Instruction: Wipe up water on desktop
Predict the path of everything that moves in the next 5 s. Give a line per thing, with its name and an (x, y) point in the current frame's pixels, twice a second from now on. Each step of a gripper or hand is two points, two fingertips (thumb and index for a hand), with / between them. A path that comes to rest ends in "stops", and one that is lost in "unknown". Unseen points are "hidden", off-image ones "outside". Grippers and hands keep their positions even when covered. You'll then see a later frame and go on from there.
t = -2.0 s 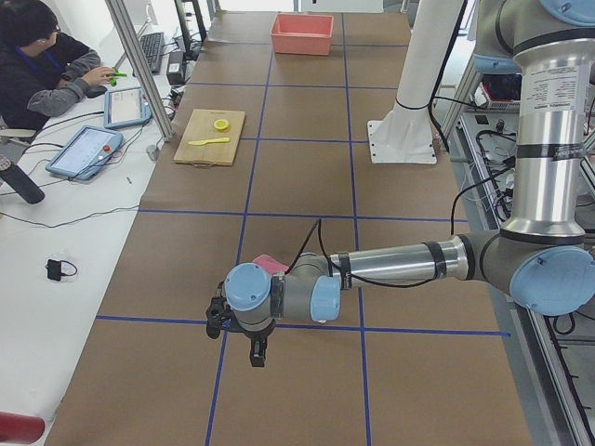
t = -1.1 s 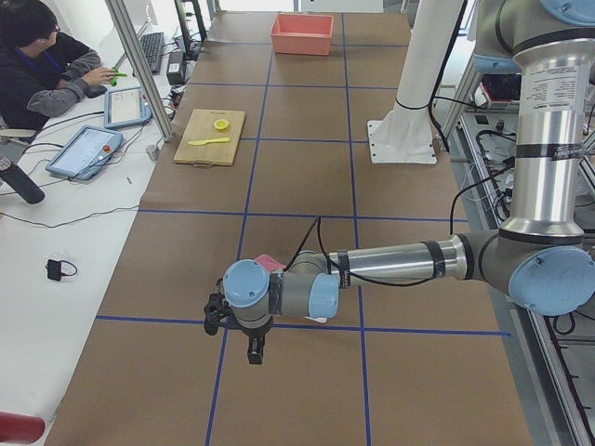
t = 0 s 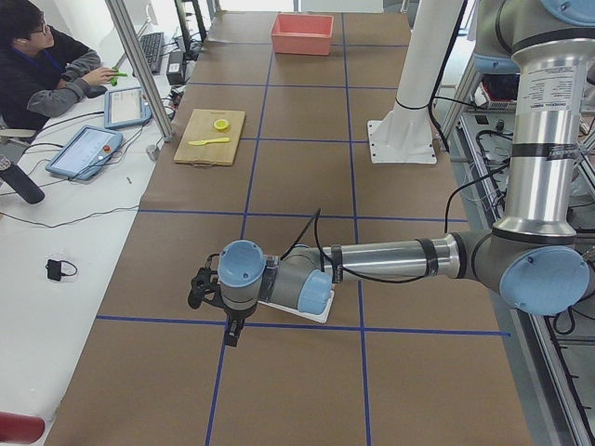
pink cloth: hidden hidden (273, 277) (273, 277) (273, 277) (273, 277) (273, 277) (273, 276) (273, 274) (254, 252) (229, 222)
human hand on the left: (110, 79)/(117, 72) (84, 62)/(90, 53) (58, 44)/(63, 35) (37, 39)/(41, 30) (18, 40)/(20, 31) (18, 44)/(22, 28) (20, 46)/(24, 28) (28, 45)/(31, 30) (41, 39)/(45, 30) (54, 39)/(60, 32) (67, 43)/(75, 35)
robot's left gripper: (234, 338)/(245, 304) (221, 328)/(235, 296) (206, 307)/(224, 278) (220, 293)/(234, 264) (244, 285)/(254, 259) (253, 282)/(259, 265) (255, 276)/(257, 270) (256, 273)/(257, 272) (260, 265)/(260, 264) (242, 246)/(243, 246) (216, 210)/(216, 209)

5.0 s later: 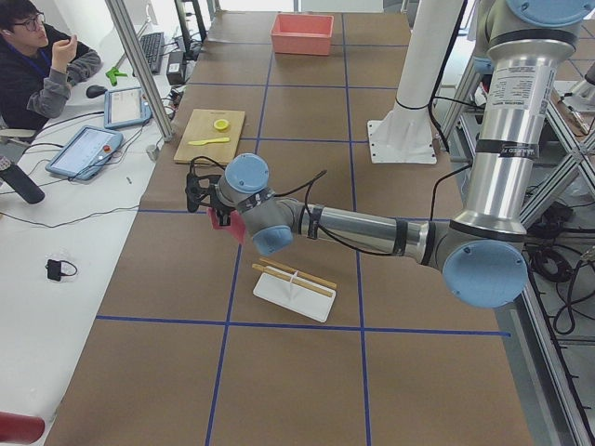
pink cloth: (229, 222) (232, 186) (238, 158) (245, 131) (252, 110) (260, 93) (272, 90) (283, 87) (283, 87) (283, 86) (286, 92)
human hand on the left: (67, 43)/(75, 35) (62, 41)/(70, 36) (60, 41)/(68, 35) (59, 41)/(65, 35) (55, 39)/(62, 33) (52, 38)/(58, 32) (48, 38)/(53, 31) (45, 37)/(49, 29) (44, 37)/(45, 26) (43, 37)/(41, 24) (43, 38)/(40, 24)
robot's left gripper: (216, 210)/(216, 209) (221, 177)/(220, 177) (229, 148)/(229, 148) (236, 122)/(236, 122) (243, 102)/(243, 101) (255, 81)/(254, 80) (273, 76)/(272, 76) stops
robot's right gripper: outside outside (285, 9)/(279, 4) (278, 39)/(273, 32) (286, 74)/(278, 63) (290, 92)/(282, 79) (291, 95)/(284, 83) (288, 93)/(286, 90) stops

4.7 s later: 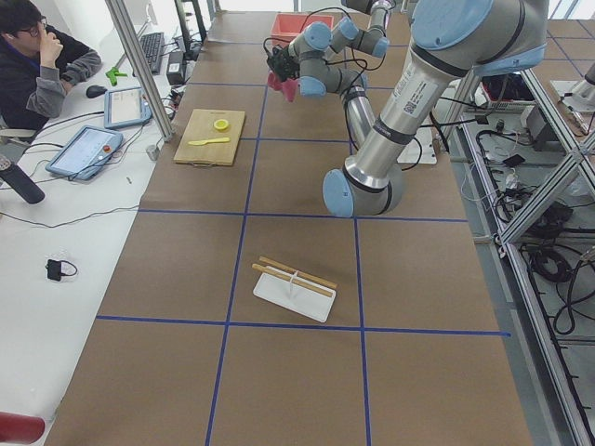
pink cloth: (283, 85) (288, 96) (294, 107) (288, 102) (276, 90) (270, 84) (280, 83) (287, 88) (288, 102) (290, 116) (295, 118)
robot's left gripper: (277, 72)/(276, 71) (274, 75)/(274, 75) (273, 95)/(268, 83) (263, 121)/(259, 98) (243, 165)/(250, 146) (212, 213)/(231, 198) (197, 299)/(225, 275) (201, 333)/(231, 308) stops
robot's right gripper: (288, 91)/(288, 91) (288, 89)/(288, 89) (288, 87)/(288, 87) (285, 78)/(284, 78) (272, 64)/(272, 64) (266, 55)/(266, 55) (276, 48)/(276, 47) (290, 52)/(290, 52) (297, 83)/(297, 83) (291, 115)/(291, 115) (305, 117)/(305, 117)

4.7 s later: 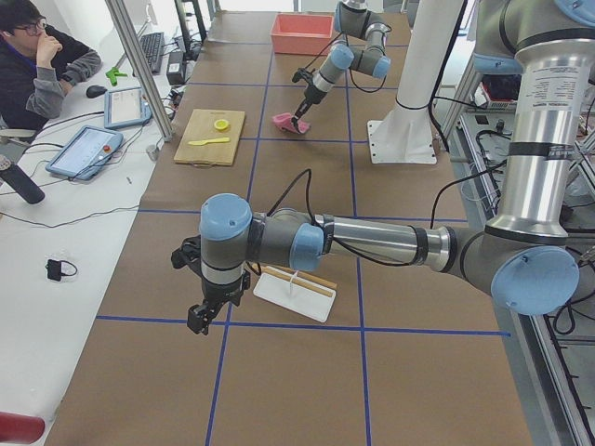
pink cloth: (290, 123) (298, 115) (307, 107) (309, 104) (305, 107) (302, 109) (311, 109) (306, 102) (294, 97) (284, 85) (277, 62)
robot's left gripper: (204, 331)/(234, 305) (204, 329)/(232, 303) (203, 328)/(231, 301) (203, 328)/(231, 302) (212, 327)/(231, 296) (222, 330)/(236, 296) (236, 338)/(247, 304) stops
robot's right gripper: (292, 122)/(292, 122) (315, 107)/(315, 107) (321, 86)/(321, 86) (307, 68)/(307, 68) (288, 84)/(288, 84) (291, 106)/(292, 106) (313, 93)/(313, 93) (308, 79)/(308, 79) (282, 81)/(282, 81) (269, 59)/(269, 59) (270, 30)/(270, 30)

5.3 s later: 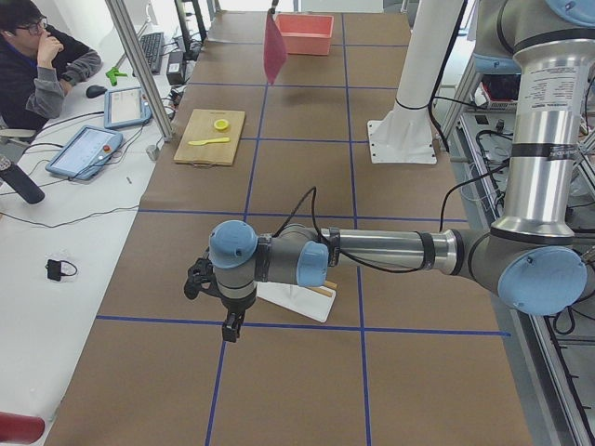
pink cloth: (273, 49) (290, 37) (306, 25) (320, 14) (320, 13) (321, 12) (320, 19) (319, 29) (319, 32) stops
robot's right gripper: (271, 14)/(271, 14) outside outside outside outside outside outside outside outside outside (301, 5)/outside

